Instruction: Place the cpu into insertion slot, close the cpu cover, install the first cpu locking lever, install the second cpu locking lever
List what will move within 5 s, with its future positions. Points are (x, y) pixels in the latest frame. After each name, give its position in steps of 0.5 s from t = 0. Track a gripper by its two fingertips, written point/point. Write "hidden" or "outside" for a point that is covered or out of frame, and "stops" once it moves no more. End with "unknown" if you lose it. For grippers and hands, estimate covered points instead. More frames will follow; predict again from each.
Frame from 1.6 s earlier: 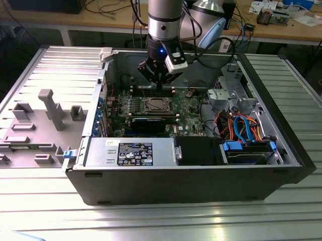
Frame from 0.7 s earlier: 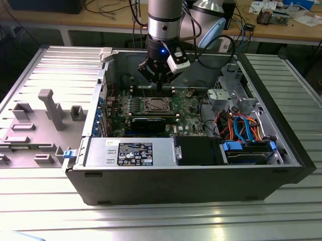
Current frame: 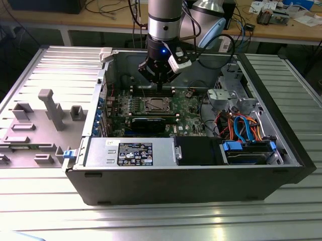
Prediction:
gripper: (159, 92)/(159, 92) (159, 92)/(159, 92) (159, 91)/(159, 91) (156, 91)/(156, 91) (155, 91)/(155, 91) (154, 91)/(154, 91) (153, 91)/(153, 91) (152, 91)/(152, 91) (151, 91)/(151, 91) stops

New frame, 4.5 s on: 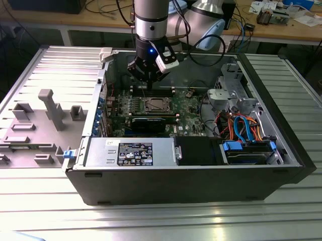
gripper: (150, 91)/(150, 91) (148, 91)/(148, 91) (147, 90)/(147, 90) (146, 90)/(145, 90) (144, 90)/(144, 90) (143, 90)/(142, 90) (141, 90)/(141, 90) (139, 90)/(139, 90) (137, 90)/(137, 90) (136, 87)/(136, 87) (136, 86)/(136, 86)

